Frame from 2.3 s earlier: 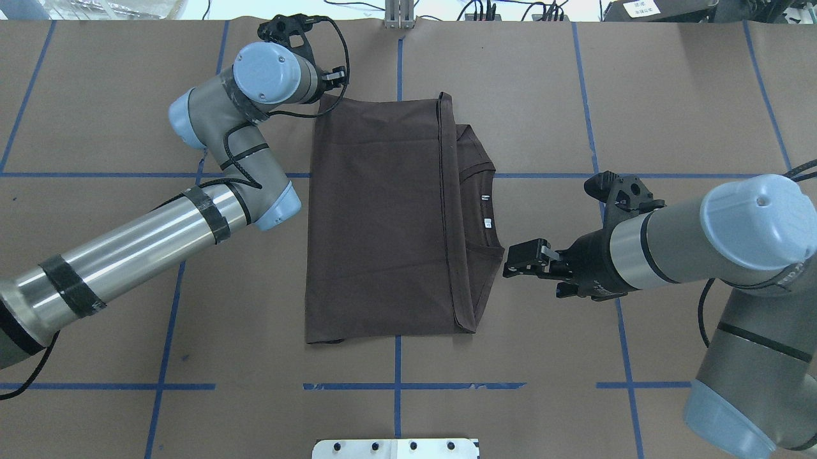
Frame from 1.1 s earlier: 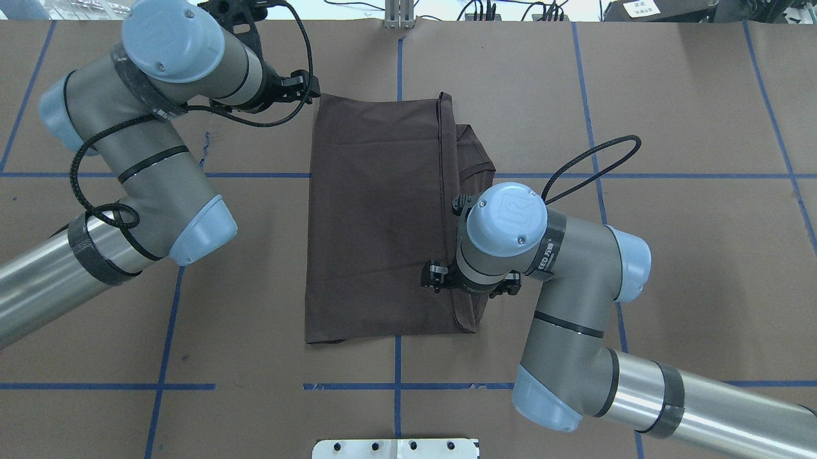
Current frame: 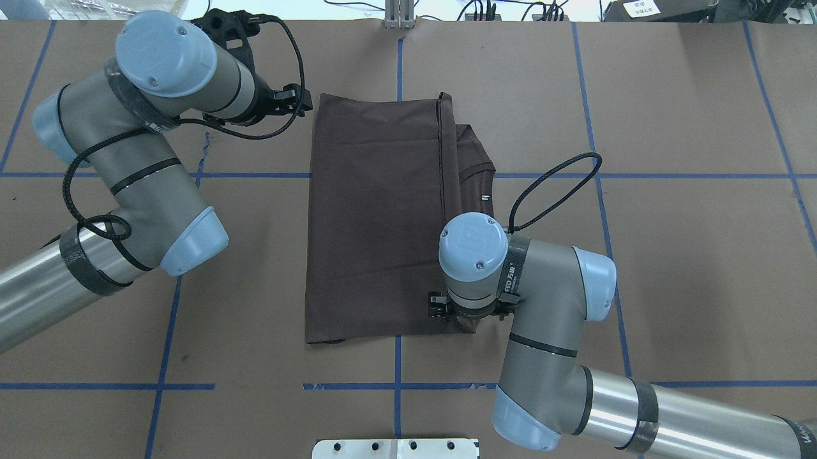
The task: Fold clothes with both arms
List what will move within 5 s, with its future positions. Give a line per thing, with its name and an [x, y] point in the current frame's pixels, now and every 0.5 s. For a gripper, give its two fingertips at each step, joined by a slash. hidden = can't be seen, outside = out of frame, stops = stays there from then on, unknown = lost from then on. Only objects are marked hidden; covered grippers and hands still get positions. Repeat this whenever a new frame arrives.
robot's left gripper: [249, 120]/[300, 112] [249, 119]/[300, 111] [252, 120]/[302, 111] [254, 121]/[304, 112] [258, 131]/[307, 121] [289, 235]/[335, 213] [318, 337]/[359, 310] [317, 348]/[356, 322] [317, 349]/[354, 325] [324, 345]/[346, 330] [335, 339]/[339, 337]
robot's right gripper: [450, 317]/[498, 316] [458, 318]/[507, 315] [477, 309]/[525, 306] [531, 303]/[581, 297] [504, 274]/[555, 268] [465, 246]/[517, 241] [463, 236]/[517, 232] [465, 232]/[518, 229] stops

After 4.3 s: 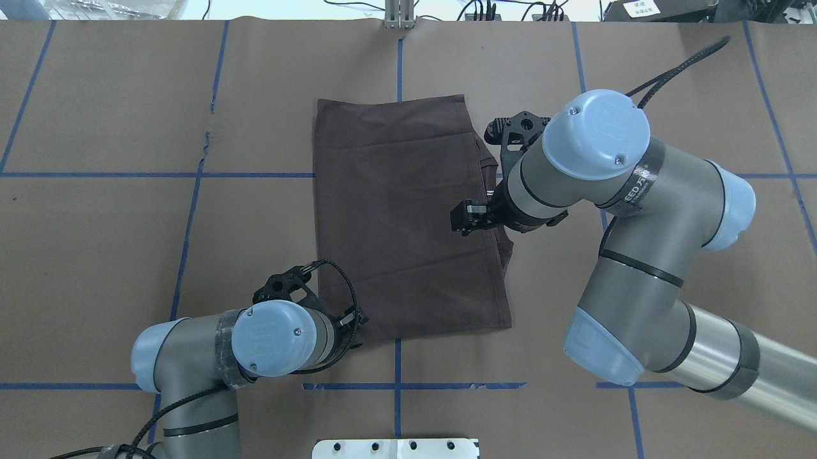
robot's left gripper: [318, 349]/[353, 326] [328, 344]/[344, 332] [335, 338]/[337, 337] [333, 332]/[334, 331] [332, 324]/[333, 324] stops
robot's right gripper: [465, 231]/[519, 228] [467, 228]/[520, 226] [469, 228]/[522, 227] [459, 250]/[512, 264] [449, 286]/[496, 313] [453, 294]/[498, 322] [457, 299]/[501, 326] [458, 310]/[501, 335] [461, 315]/[505, 340] stops

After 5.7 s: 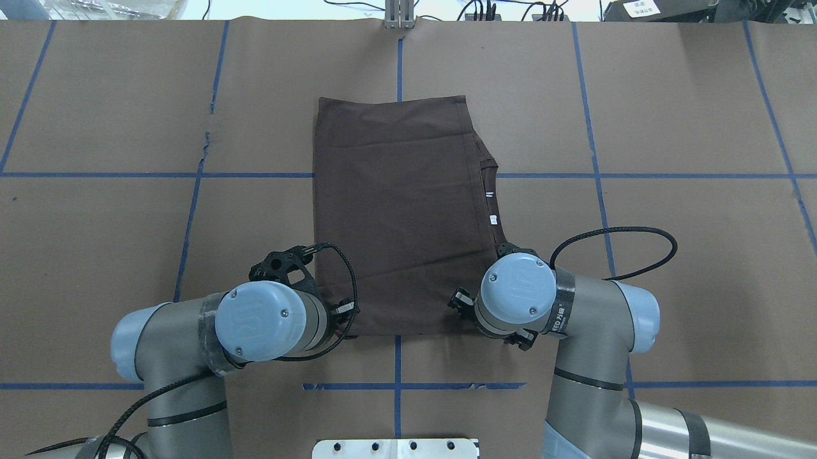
dark brown T-shirt: [406, 221] [406, 220] [407, 220] [407, 219] [406, 219] [403, 222] [394, 251] [389, 259] [391, 237] [393, 222] [393, 214]
robot's left gripper: [331, 323]/[332, 322] [331, 323]/[332, 322] [330, 322]/[332, 322] [330, 322]/[331, 322] [330, 322]/[331, 322] [323, 325]/[325, 324] [308, 359]/[310, 358] [308, 377]/[310, 376] [308, 311]/[310, 310] [304, 237]/[306, 236] [310, 214]/[311, 214]
robot's right gripper: [466, 314]/[507, 338] [468, 313]/[504, 334] [469, 315]/[498, 331] [473, 316]/[490, 326] [476, 314]/[477, 315] [467, 311]/[469, 311] [465, 336]/[467, 337] [458, 339]/[459, 340] [455, 272]/[456, 273] [451, 220]/[453, 221] [436, 198]/[437, 199]

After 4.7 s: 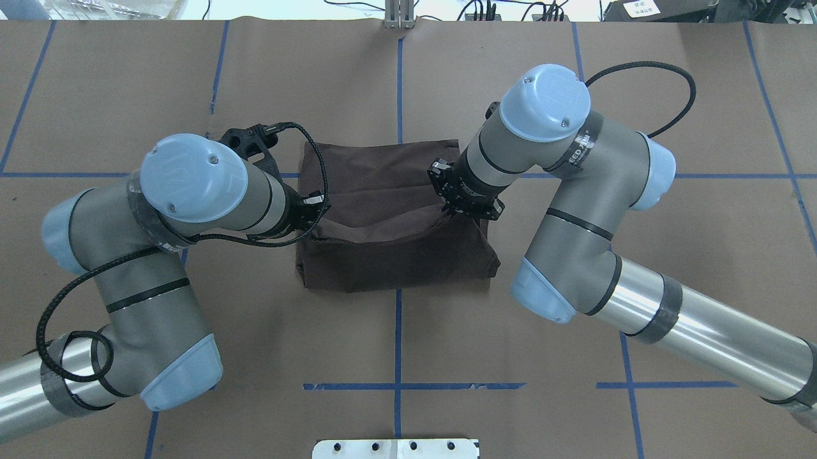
dark brown T-shirt: [393, 218] [392, 212] [391, 206] stops
robot's left gripper: [306, 224]/[307, 224] [310, 206]/[311, 206] [302, 135]/[309, 132] [230, 77]/[273, 65] [195, 74]/[240, 64] [63, 66]/[116, 72] outside outside outside outside outside
robot's right gripper: [446, 209]/[448, 210] [435, 191]/[437, 192] [434, 141]/[438, 144] [466, 89]/[495, 105] [537, 61]/[581, 76] [685, 68]/[735, 70] outside outside outside outside outside

